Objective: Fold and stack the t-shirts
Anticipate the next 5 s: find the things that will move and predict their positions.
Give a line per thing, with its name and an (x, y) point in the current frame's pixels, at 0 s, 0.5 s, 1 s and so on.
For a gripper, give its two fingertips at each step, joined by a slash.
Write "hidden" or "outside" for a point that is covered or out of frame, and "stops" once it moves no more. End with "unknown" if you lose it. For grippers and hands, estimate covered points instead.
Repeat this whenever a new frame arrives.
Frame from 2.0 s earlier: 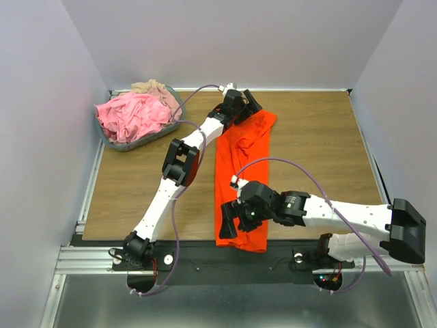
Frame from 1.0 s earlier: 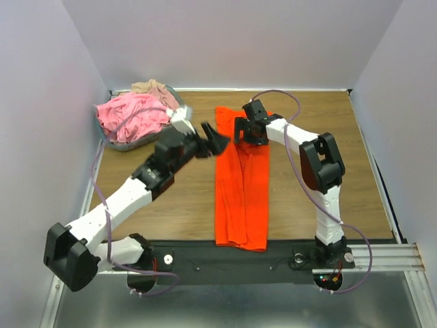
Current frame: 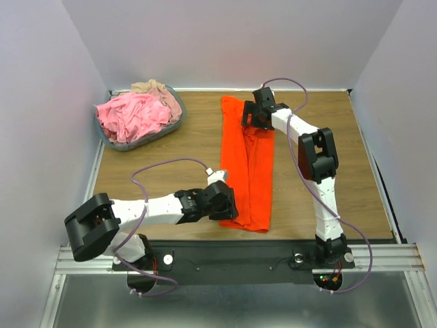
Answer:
orange t-shirt: (247, 165) (247, 165) (249, 165) (250, 167) (252, 168) (251, 169) (251, 169) (251, 169) (251, 170) (249, 176) (249, 178)
robot's left gripper: (226, 214)/(238, 214) (230, 218)/(239, 218) (227, 221)/(228, 221) (222, 223)/(224, 222) (212, 230)/(236, 229) (200, 220)/(223, 216) (203, 218)/(224, 213) (205, 219)/(220, 214) (214, 219)/(216, 219) (217, 230)/(218, 230) (217, 234)/(218, 234)
robot's right gripper: (245, 125)/(264, 128) (246, 126)/(265, 128) (249, 127)/(268, 129) (249, 127)/(268, 129) (252, 129)/(271, 131) (250, 140)/(272, 141) (215, 201)/(234, 198) (213, 203)/(231, 203) (217, 207)/(235, 208) (250, 214)/(270, 219) (268, 242)/(277, 244)

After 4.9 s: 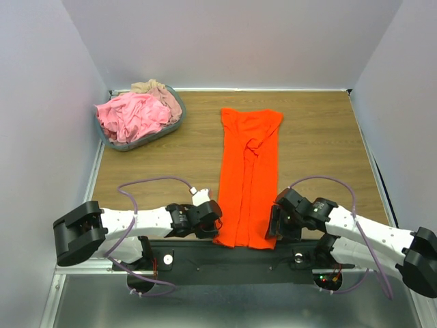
orange t-shirt: (249, 178) (249, 177) (250, 168) (250, 156) (250, 151) stops
robot's left gripper: (217, 233)/(218, 233) (218, 234)/(219, 234) (227, 213)/(228, 213) (233, 169)/(233, 169) (231, 149)/(232, 149) (220, 149)/(236, 144) (206, 165)/(226, 159) (188, 194)/(206, 186) (187, 194)/(206, 185) (195, 190)/(214, 182) (192, 191)/(211, 182)
robot's right gripper: (266, 239)/(281, 243) (269, 243)/(269, 243) (263, 218)/(263, 218) (267, 175)/(267, 175) (273, 156)/(273, 156) (269, 151)/(274, 154) (253, 159)/(271, 166) (231, 160)/(249, 163) (240, 123)/(260, 125) (239, 156)/(258, 157) (252, 136)/(273, 136)

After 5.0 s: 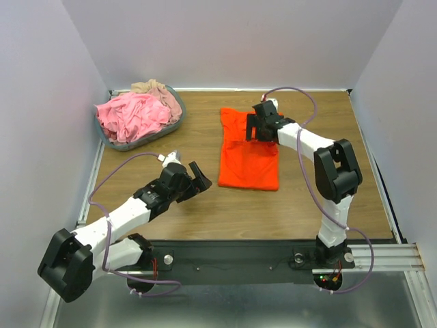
orange t-shirt: (250, 150) (250, 150) (250, 150) (249, 152) (242, 165) (238, 173) (237, 171) (235, 157) (234, 146) (234, 142) (235, 142)
robot's left gripper: (192, 191)/(211, 182) (198, 186)/(217, 178) (216, 183)/(228, 178) (226, 186)/(226, 186) (228, 204)/(228, 204) (221, 212)/(221, 212) (221, 211)/(221, 211) (215, 171)/(215, 171) (204, 139)/(204, 139) (194, 133)/(207, 125) (211, 127)/(227, 119)
robot's right gripper: (252, 136)/(273, 136) (264, 150)/(286, 154) (267, 186)/(286, 193) (272, 193)/(273, 193) (277, 194)/(277, 194) (271, 213)/(280, 216) (270, 208)/(270, 208) (265, 156)/(265, 156) (261, 123)/(261, 123) (251, 115)/(258, 117) (243, 117)/(259, 122)

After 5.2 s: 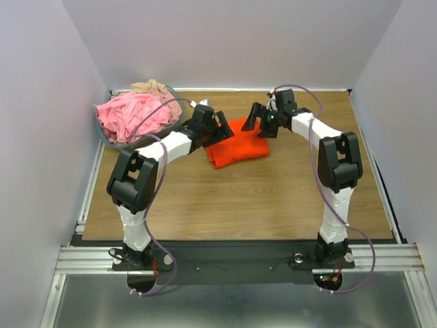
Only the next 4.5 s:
orange t-shirt: (236, 142) (238, 156) (239, 172) (239, 172) (239, 164) (269, 137) (309, 119) (322, 113) stops
robot's left gripper: (217, 141)/(233, 134) (215, 172)/(230, 165) (210, 174)/(227, 167) (184, 180)/(201, 169) (176, 188)/(193, 175) (166, 185)/(184, 170) (158, 170)/(178, 154) (152, 168)/(172, 154) (155, 178)/(175, 164) (158, 187)/(176, 173)
robot's right gripper: (241, 130)/(256, 136) (244, 161)/(260, 167) (255, 165)/(272, 170) (261, 175)/(273, 177) (260, 164)/(261, 164) (292, 127)/(294, 126) (336, 112)/(338, 111) (337, 108)/(357, 105) (326, 106)/(348, 115) (304, 164)/(322, 175)

